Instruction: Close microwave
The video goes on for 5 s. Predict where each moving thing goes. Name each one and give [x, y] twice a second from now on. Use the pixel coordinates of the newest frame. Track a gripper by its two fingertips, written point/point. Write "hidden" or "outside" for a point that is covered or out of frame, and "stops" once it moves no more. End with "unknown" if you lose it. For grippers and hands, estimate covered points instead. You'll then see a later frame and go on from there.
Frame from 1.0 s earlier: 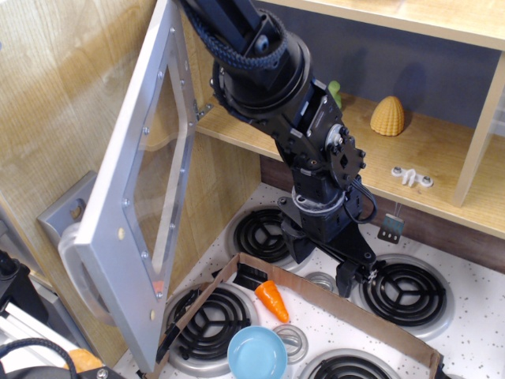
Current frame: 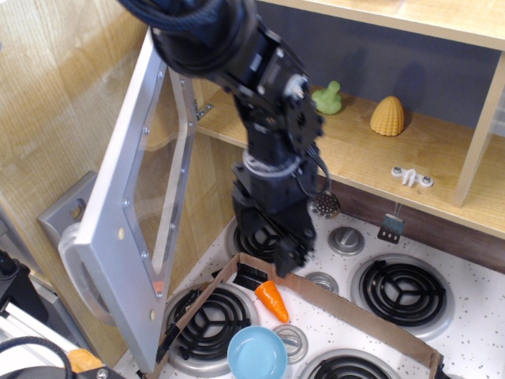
gray microwave door: [139, 193] [139, 193] [139, 193] [141, 194] [142, 195] [142, 195] [171, 197] [214, 185] [270, 160] [297, 152] [325, 144]
black robot gripper: [246, 235]/[284, 276] [196, 166]/[224, 210] [162, 119]/[193, 165] [133, 84]/[154, 128] [99, 62]/[112, 105] [85, 89]/[94, 133] [115, 136]/[128, 178] [179, 165]/[187, 205] [245, 174]/[251, 208] [272, 167]/[275, 199] [299, 159]/[300, 189]

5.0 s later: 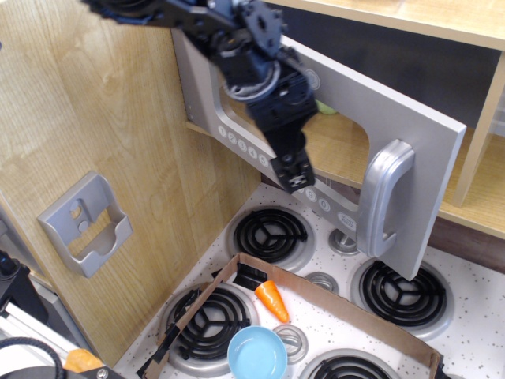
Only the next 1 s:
gray microwave door: [325, 144] [339, 118] [337, 103]
black robot gripper: [299, 159]/[300, 189] [326, 142]/[325, 171] [339, 130]/[339, 157]

